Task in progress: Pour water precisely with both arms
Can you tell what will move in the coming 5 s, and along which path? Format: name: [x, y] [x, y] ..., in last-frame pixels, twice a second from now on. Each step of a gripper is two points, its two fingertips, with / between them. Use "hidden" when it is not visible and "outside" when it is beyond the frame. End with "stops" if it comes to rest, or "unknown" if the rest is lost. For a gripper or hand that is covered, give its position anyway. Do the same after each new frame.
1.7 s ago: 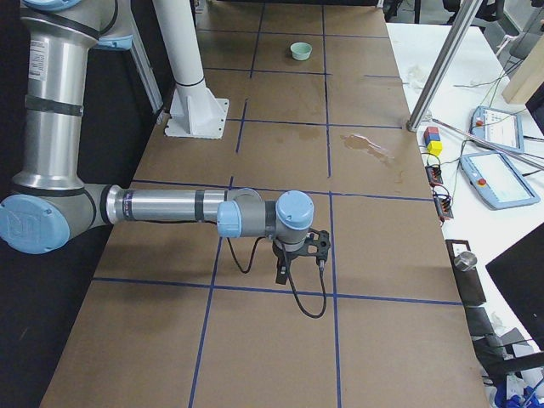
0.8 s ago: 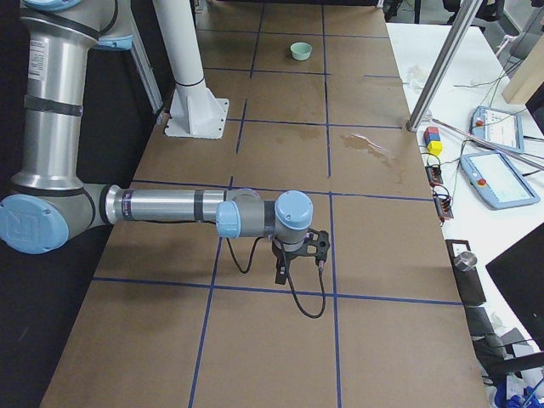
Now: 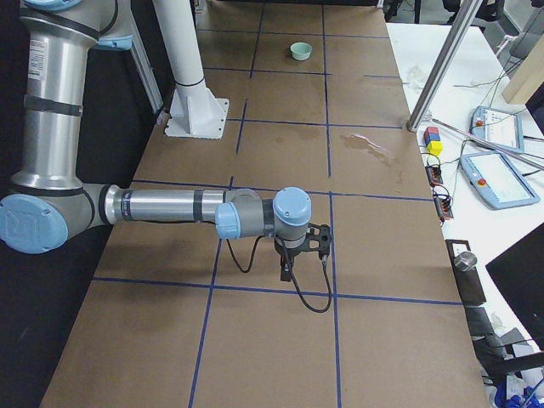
pale green bowl: [301, 51] [301, 51] [301, 51] [301, 51] [301, 51] [301, 51] [301, 51] [301, 51] [299, 57] [296, 74] [294, 91]
robot's left gripper: outside/[300, 2] outside/[300, 3] [302, 4]/[300, 11] [303, 16]/[302, 23] [303, 32]/[303, 38] [303, 39]/[303, 45] [302, 44]/[302, 50] [301, 48]/[302, 51] [304, 50]/[304, 51] [302, 60]/[302, 60] [296, 83]/[296, 83]

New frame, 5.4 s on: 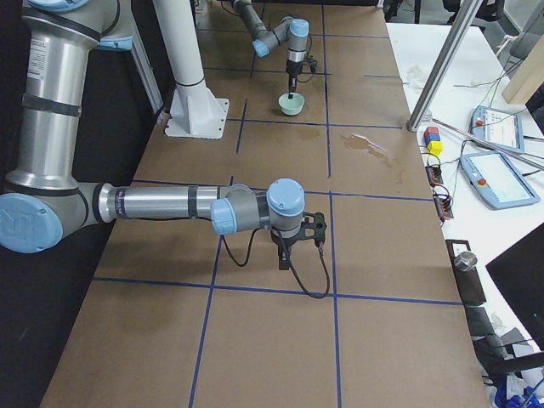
pale green bowl: [292, 104] [291, 113] [291, 116] stops
robot's left gripper: [292, 100]/[292, 101] [291, 111]/[291, 111] [291, 113]/[291, 113] [293, 102]/[294, 110] [296, 84]/[297, 91] [298, 76]/[300, 81] [298, 74]/[301, 79] stops
robot's right gripper: [285, 236]/[284, 263] [286, 227]/[288, 254] [283, 228]/[286, 255] [278, 228]/[283, 255] [269, 222]/[273, 247] [266, 214]/[269, 238] [267, 214]/[272, 238] [269, 217]/[275, 239] [275, 214]/[278, 237] [276, 215]/[278, 237] [280, 215]/[282, 237]

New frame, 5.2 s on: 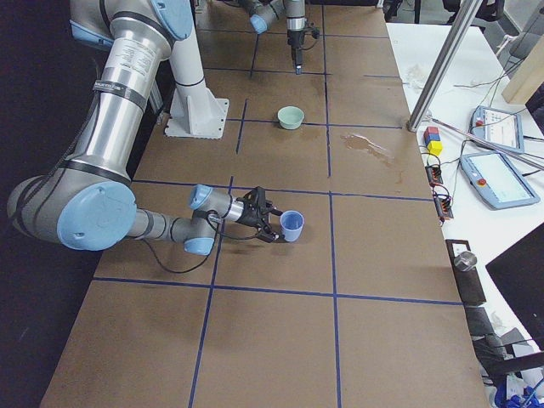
light blue cup: [292, 225] [292, 225] [292, 225] [292, 225] [292, 225] [292, 225] [292, 225] [292, 225] [301, 207] [308, 173] [312, 137]
robot's right gripper: [284, 216]/[285, 237] [287, 215]/[288, 236] [290, 217]/[290, 238] [290, 216]/[291, 237] [290, 218]/[292, 238] [291, 217]/[293, 237] [294, 218]/[295, 238] [296, 219]/[297, 238] [304, 206]/[306, 223] [314, 168]/[318, 181] [315, 133]/[319, 141]

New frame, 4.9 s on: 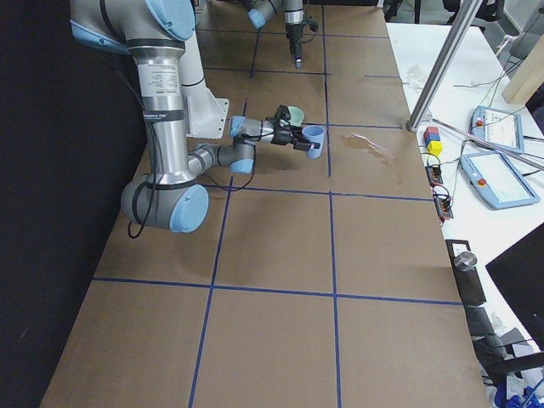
light blue cup: [313, 141] [308, 127] [302, 119] [295, 112] [296, 115] [296, 116] [296, 116] stops
robot's right gripper: [316, 139]/[321, 148] [308, 119]/[314, 126] [300, 111]/[304, 115] [297, 110]/[302, 112] [297, 117]/[302, 117] [297, 117]/[303, 113] [297, 119]/[303, 112] [297, 120]/[303, 110] [297, 120]/[303, 109] stops

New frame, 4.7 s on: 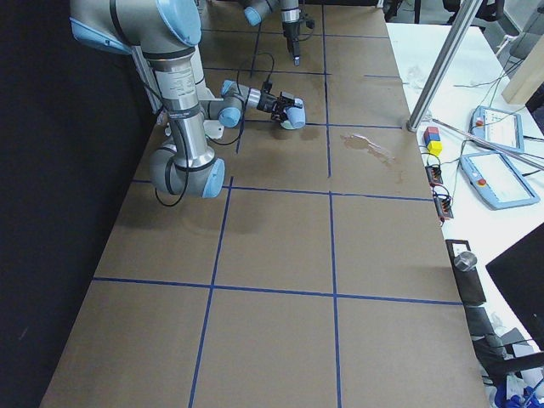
light blue cup: [296, 114] [295, 110] [292, 108] [293, 113] [296, 124] [303, 140] [304, 162] [303, 185] [302, 200] [301, 216] [302, 224]
robot's right gripper: [297, 120]/[303, 108] [295, 114]/[301, 105] [293, 108]/[298, 106] [295, 107]/[297, 112] [299, 123]/[300, 131] [307, 136]/[307, 146] [308, 157]/[307, 170] [307, 184]/[306, 199] [306, 208]/[306, 224] [306, 216]/[305, 233] [309, 221]/[307, 239]

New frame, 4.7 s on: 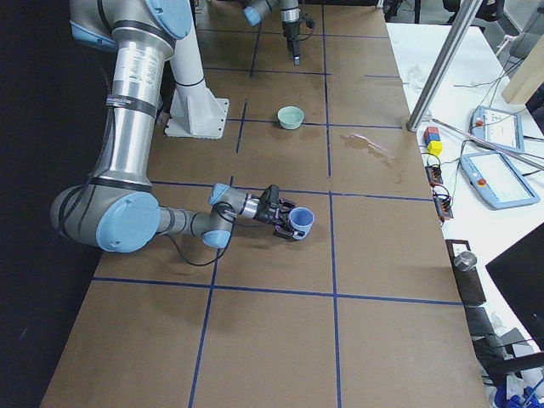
robot's left gripper: [296, 63]/[300, 68] [296, 63]/[299, 68] [295, 63]/[299, 67] [295, 62]/[299, 67] [295, 63]/[299, 67] [295, 63]/[299, 67] [295, 63]/[299, 68] [295, 63]/[299, 67] [294, 64]/[298, 69] [291, 72]/[294, 78] [290, 87]/[293, 94]
robot's right gripper: [307, 220]/[306, 237] [309, 221]/[307, 239] [311, 222]/[309, 239] [312, 223]/[310, 241] [310, 221]/[308, 243] [312, 217]/[310, 238] [315, 214]/[313, 236] [317, 212]/[316, 234] [321, 216]/[321, 239] [326, 226]/[329, 249] [324, 237]/[329, 263]

